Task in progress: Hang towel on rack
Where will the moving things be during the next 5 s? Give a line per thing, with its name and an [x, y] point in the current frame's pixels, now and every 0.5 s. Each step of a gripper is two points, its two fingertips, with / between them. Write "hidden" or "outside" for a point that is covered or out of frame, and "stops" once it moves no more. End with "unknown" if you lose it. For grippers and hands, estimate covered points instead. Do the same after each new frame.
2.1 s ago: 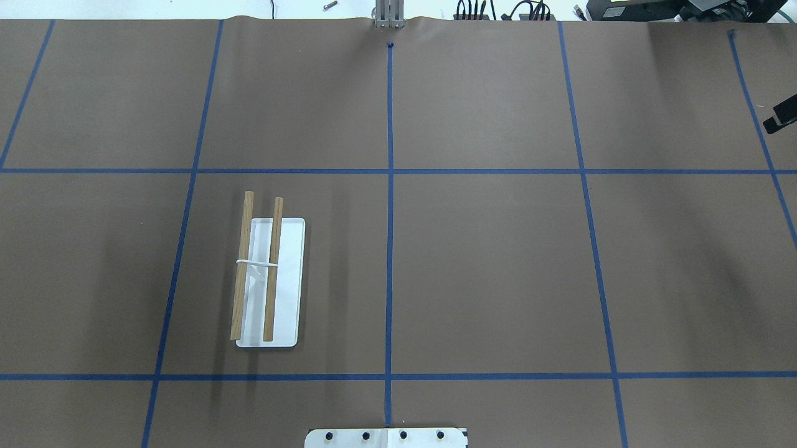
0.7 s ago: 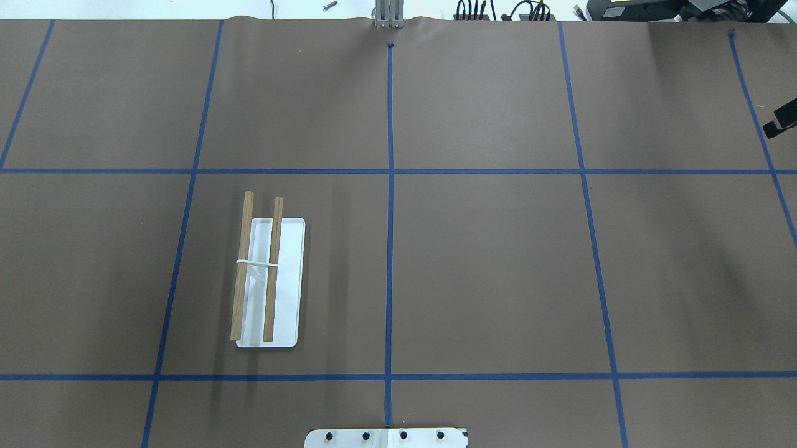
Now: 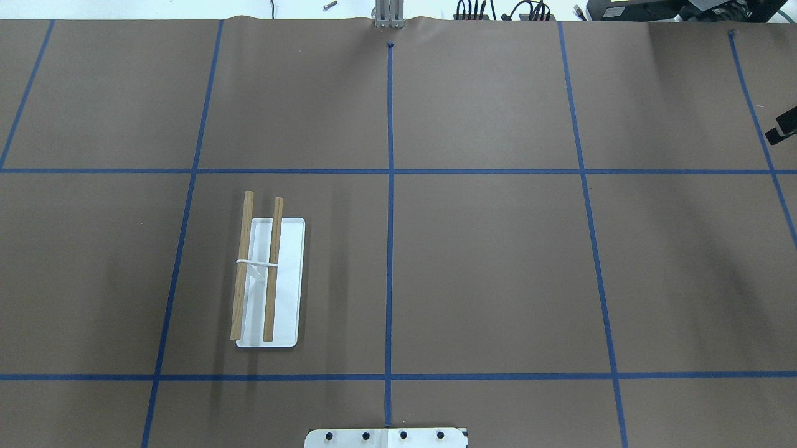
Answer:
robot's right gripper: [760, 136]/outside [761, 142]/outside [764, 125]/outside [781, 120]/outside [786, 129]/outside [787, 125]/outside outside outside outside outside outside

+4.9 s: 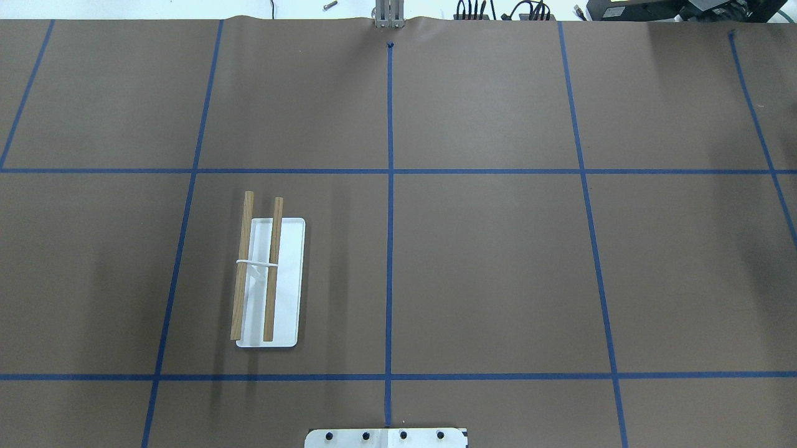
blue and grey towel: hidden [771, 106] [676, 94] [570, 80] [486, 55] [444, 56] [434, 64] [420, 76] [416, 93] stops
robot's left gripper: outside outside [9, 106]/[48, 108] [135, 92]/[174, 75] [260, 131]/[297, 91] [333, 140]/[358, 84] [348, 108]/[356, 39] [352, 102]/[352, 31] [356, 101]/[352, 29] [358, 102]/[354, 30] [361, 107]/[356, 35]
robot's right gripper: outside outside [724, 35]/[725, 35] [614, 20]/[615, 21] outside outside outside [456, 15]/[457, 16] [448, 51]/[449, 52] [450, 59]/[450, 60] [446, 50]/[447, 51]

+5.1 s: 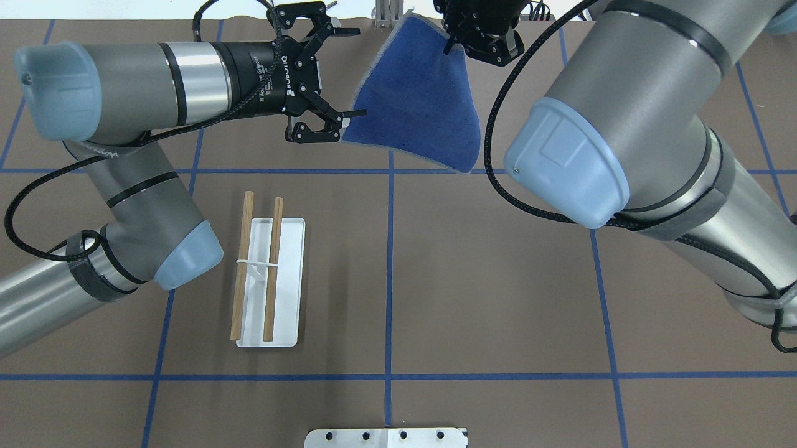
blue and grey towel: [416, 97] [413, 91] [411, 94] [408, 101] [378, 141] [348, 206] [332, 246] [293, 244] [262, 236] [251, 234] [259, 239]
robot's left gripper: [362, 107]/[356, 36] [366, 111]/[360, 40] [373, 102]/[370, 59] [372, 84]/[372, 83] [370, 103]/[370, 102] [366, 169]/[366, 168] [323, 212]/[324, 212] [262, 234]/[262, 234] [208, 214]/[208, 213] [177, 216]/[177, 215] [154, 232]/[153, 214]
robot's right gripper: [446, 48]/[447, 48] [441, 40]/[442, 40] [438, 41]/[439, 42] [439, 43]/[440, 44] [436, 37]/[455, 62] [448, 34]/[495, 90] [456, 42]/[503, 95] [462, 43]/[509, 95] [483, 46]/[530, 95] [490, 44]/[537, 93] [493, 42]/[541, 91]

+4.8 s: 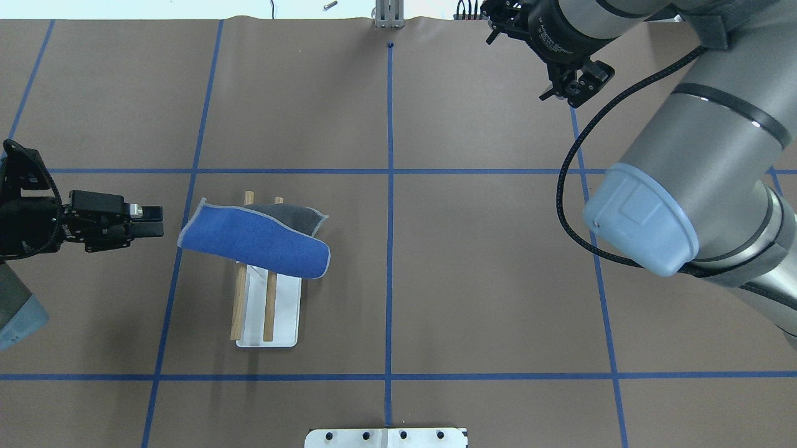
robot's left gripper: [165, 226]/[165, 216] [141, 234]/[138, 209] [92, 167]/[88, 139] [14, 108]/[35, 94] outside outside outside outside outside outside/[6, 118] outside/[6, 121]
robot's right gripper: [492, 42]/[539, 91] [500, 41]/[548, 90] [558, 44]/[612, 82] [620, 52]/[679, 80] [682, 65]/[746, 82] [705, 87]/[770, 94] [757, 130]/outside [767, 155]/outside [756, 164]/outside [750, 161]/outside [746, 161]/[795, 157]

